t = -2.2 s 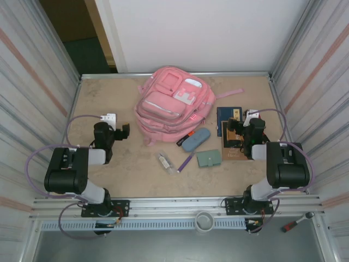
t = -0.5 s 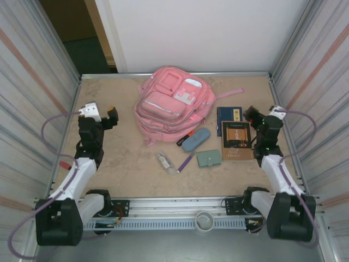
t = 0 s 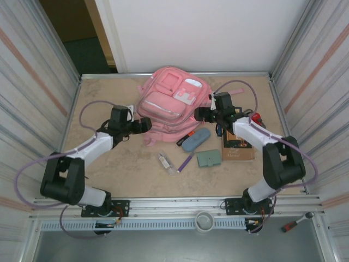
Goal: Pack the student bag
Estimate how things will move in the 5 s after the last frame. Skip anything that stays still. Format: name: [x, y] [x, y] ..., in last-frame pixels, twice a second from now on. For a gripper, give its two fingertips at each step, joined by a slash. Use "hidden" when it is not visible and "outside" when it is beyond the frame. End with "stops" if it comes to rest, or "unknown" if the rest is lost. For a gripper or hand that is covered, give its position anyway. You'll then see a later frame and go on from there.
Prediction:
pink backpack: [174, 105] [171, 105] [169, 105] [168, 105] [166, 105] [163, 105] [161, 105] [161, 105] [162, 103] stops
robot's left gripper: [136, 125]/[150, 123] [151, 123]/[152, 123] [133, 122]/[133, 122] [133, 122]/[133, 122] [125, 119]/[132, 115] [158, 129]/[163, 131] [180, 136]/[182, 138] [178, 130]/[182, 132] [178, 124]/[183, 126] [180, 122]/[182, 122] [177, 120]/[179, 121]
robot's right gripper: [198, 113]/[213, 113] [205, 112]/[218, 114] [196, 106]/[206, 111] [196, 107]/[204, 113] [196, 112]/[197, 112] [190, 104]/[191, 105] stops

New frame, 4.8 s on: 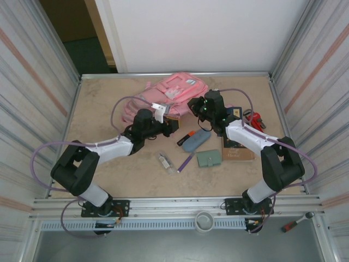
robot's left gripper: [177, 120]/[180, 121] [177, 120]/[177, 120] [177, 122]/[177, 123] [177, 126]/[181, 128] [177, 131]/[182, 135] [173, 125]/[177, 129] [176, 120]/[178, 122] [174, 120]/[176, 122] [172, 120]/[174, 122] [170, 117]/[173, 119] [171, 115]/[174, 117]

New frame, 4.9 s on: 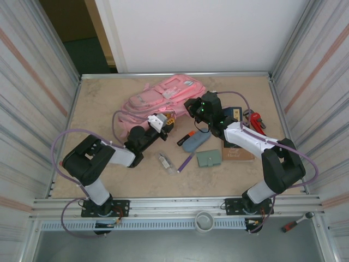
pink backpack: [161, 103] [164, 103] [167, 103] [173, 103] [170, 101] [167, 101] [167, 99] [169, 99] [169, 101] [166, 102] [167, 103]
robot's left gripper: [171, 115]/[174, 118] [173, 113]/[174, 114] [171, 122]/[171, 122] [156, 124]/[156, 125] [168, 134]/[170, 135] [169, 130]/[174, 131] [168, 126]/[171, 125] [164, 126]/[164, 126] [154, 130]/[154, 130] [157, 135]/[158, 135] [158, 135]/[159, 135]
robot's right gripper: [185, 103]/[185, 104] [186, 103]/[186, 103] [189, 107]/[189, 107] [203, 109]/[203, 109] [197, 108]/[198, 108] [192, 106]/[192, 106] [192, 106]/[192, 106] [194, 106]/[194, 106] [201, 101]/[201, 101] [191, 101]/[203, 100] [167, 131]/[172, 118]

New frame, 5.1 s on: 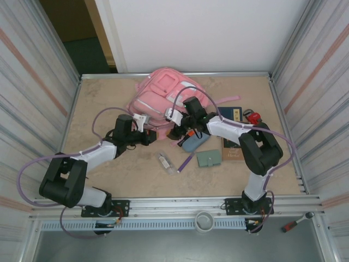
pink backpack: [167, 103] [167, 104] [166, 105] [166, 106] [165, 107] [165, 110] [165, 112] [161, 111] [157, 110] stops
robot's left gripper: [158, 135]/[159, 135] [154, 135]/[155, 135] [148, 136]/[148, 136] [157, 138]/[157, 138] [159, 135]/[160, 135] [147, 136]/[147, 136] [157, 141]/[157, 141] [158, 138]/[158, 138] [140, 136]/[141, 136] [154, 137]/[154, 137] [138, 135]/[138, 135]
robot's right gripper: [167, 133]/[170, 120] [166, 128]/[166, 128] [173, 128]/[174, 122] [165, 138]/[166, 127] [161, 133]/[162, 127] [178, 125]/[178, 124] [165, 136]/[167, 123] [165, 131]/[165, 129] [174, 126]/[175, 122] [159, 132]/[160, 125] [167, 126]/[167, 125]

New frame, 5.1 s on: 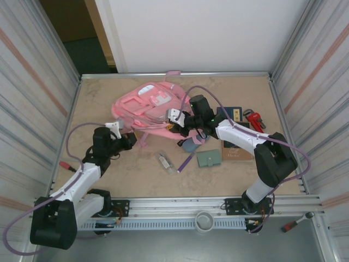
pink backpack: [154, 110] [158, 109] [154, 104] stops
robot's left gripper: [136, 135]/[136, 135] [137, 132]/[137, 132] [114, 129]/[126, 122] [130, 123]/[147, 124] [197, 133]/[208, 136] [214, 140]/[224, 143] [171, 113]/[180, 119] [170, 125]/[176, 129] [171, 125]/[173, 126] [170, 116]/[170, 116] [165, 105]/[166, 105]
robot's right gripper: [167, 126]/[167, 125] [168, 126]/[168, 125] [151, 123]/[151, 120] [169, 113]/[177, 106] [231, 127]/[245, 133] [241, 133]/[254, 141] [232, 130]/[246, 135] [232, 131]/[246, 136] stops

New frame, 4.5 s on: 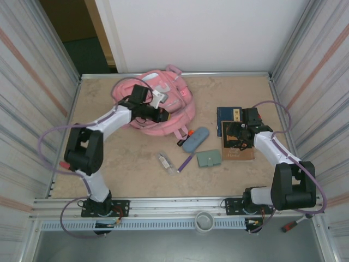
brown and black book: [237, 141] [237, 141] [237, 141] [236, 141] [235, 141] [234, 141] [235, 140] [236, 139] [213, 108] [198, 97] [194, 98]
robot's left gripper: [170, 117]/[170, 117] [165, 105]/[166, 105] [155, 97]/[155, 97] [187, 115]/[198, 120] [217, 137]/[225, 139] [215, 141]/[224, 142] [222, 141]/[228, 140] [228, 137]/[230, 137] [207, 116]/[208, 116] [187, 103]/[188, 103] [185, 100]/[185, 99]
robot's right gripper: [231, 131]/[245, 136] [230, 131]/[244, 135] [241, 129]/[256, 137] [239, 136]/[252, 146] [240, 138]/[248, 147] [241, 139]/[248, 147] [242, 143]/[248, 149] [242, 142]/[249, 148] [236, 115]/[247, 124] [204, 106]/[211, 111] [196, 103]/[201, 108]

